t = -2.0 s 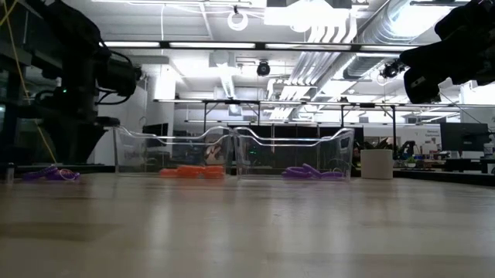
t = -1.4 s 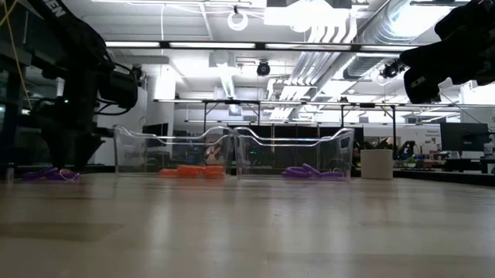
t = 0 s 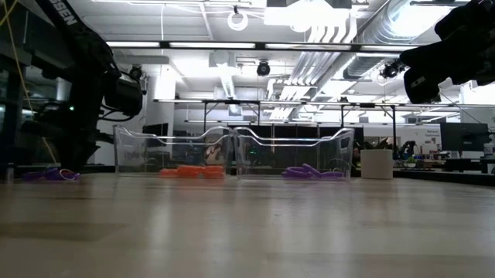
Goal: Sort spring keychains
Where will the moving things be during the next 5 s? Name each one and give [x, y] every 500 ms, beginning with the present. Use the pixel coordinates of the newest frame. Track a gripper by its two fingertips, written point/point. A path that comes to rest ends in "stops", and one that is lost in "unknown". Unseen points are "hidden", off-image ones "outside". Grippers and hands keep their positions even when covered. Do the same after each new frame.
orange spring keychain: [67, 172] [73, 171] [79, 158] [87, 137] [130, 122] [166, 121] [185, 141] [191, 162] [189, 169] stops
robot's left gripper: [61, 178]/[64, 178] [68, 176]/[68, 176] [77, 160]/[78, 160] [87, 133]/[87, 133] [138, 111]/[138, 111] [181, 113]/[181, 113] [182, 130]/[184, 129] [171, 132]/[184, 127] [109, 97]/[126, 95] [77, 106]/[97, 104] [68, 143]/[83, 140]

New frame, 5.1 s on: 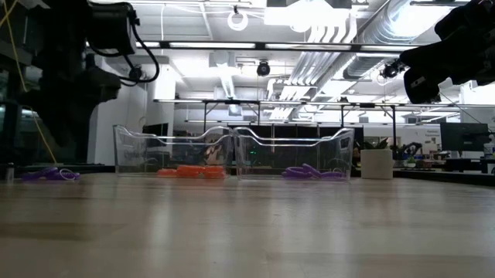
purple spring keychain: [62, 175] [62, 175] [62, 175] [62, 175] [62, 175] [69, 177] [74, 179] [77, 180] [78, 179] [88, 165] [126, 128]
purple spring keychain: [40, 175] [40, 175] [40, 175] [40, 175] [40, 175] [48, 175] [54, 176] [57, 176] [56, 175] [52, 176] [50, 178]
robot's left gripper: [64, 145]/[78, 142] [61, 155]/[79, 155] [77, 161]/[92, 163] [64, 168]/[79, 171] [59, 175]/[75, 178] [61, 179]/[76, 179] [63, 188]/[80, 188] [70, 187]/[84, 188] [72, 191]/[75, 192] [74, 179]/[74, 179] [122, 132]/[122, 132]

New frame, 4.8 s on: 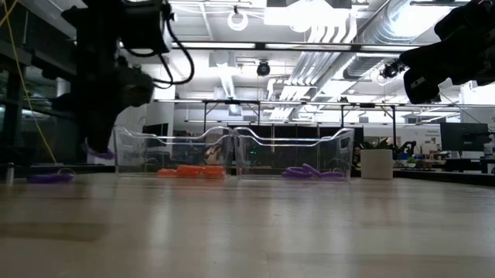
purple spring keychain: [98, 151] [167, 92] [212, 91] [249, 103] [269, 124] [277, 154] [289, 171] stops
robot's left gripper: [100, 152]/[100, 152] [169, 93]/[169, 93] [214, 89]/[214, 89] [258, 96]/[258, 96] [273, 120]/[273, 120] [275, 125]/[280, 121] [265, 120]/[278, 112] [229, 100]/[233, 99] [193, 103]/[194, 103] [110, 122]/[111, 122] [59, 158]/[66, 156]

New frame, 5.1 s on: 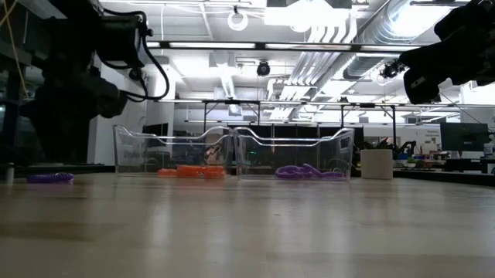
purple spring keychain: [50, 178] [50, 178] [49, 179] [49, 179] [72, 165] [134, 129] [195, 93] [260, 98] [278, 127] [268, 153] [262, 167]
robot's left gripper: [53, 160]/[63, 158] [50, 171]/[62, 172] [40, 187]/[51, 189] [40, 189]/[47, 191] [51, 188]/[51, 188] [119, 138]/[119, 138] [198, 87]/[198, 87] [260, 92]/[260, 92] [278, 116]/[278, 116] [267, 137]/[271, 135] [252, 133]/[261, 130]

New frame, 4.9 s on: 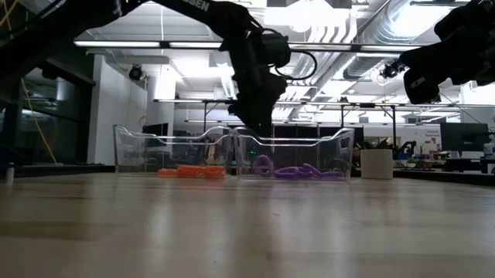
purple spring keychain: [263, 166] [257, 172] stops
robot's left gripper: [258, 138]/[268, 135] [235, 113]/[243, 110] [204, 113]/[213, 110] [127, 116]/[140, 112] [13, 124]/[33, 122] outside outside outside outside outside outside

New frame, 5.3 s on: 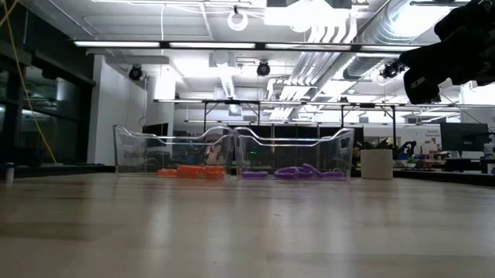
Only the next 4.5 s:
purple spring keychain: hidden hidden [4, 66] [169, 95] [248, 103] [282, 124] [279, 168] stops
robot's left gripper: outside outside outside [184, 97]/[184, 97] [248, 95]/[249, 95] [282, 115]/[282, 114] [270, 122]/[279, 118] [216, 120]/[225, 118] [156, 117]/[173, 117] [42, 103]/[75, 106]

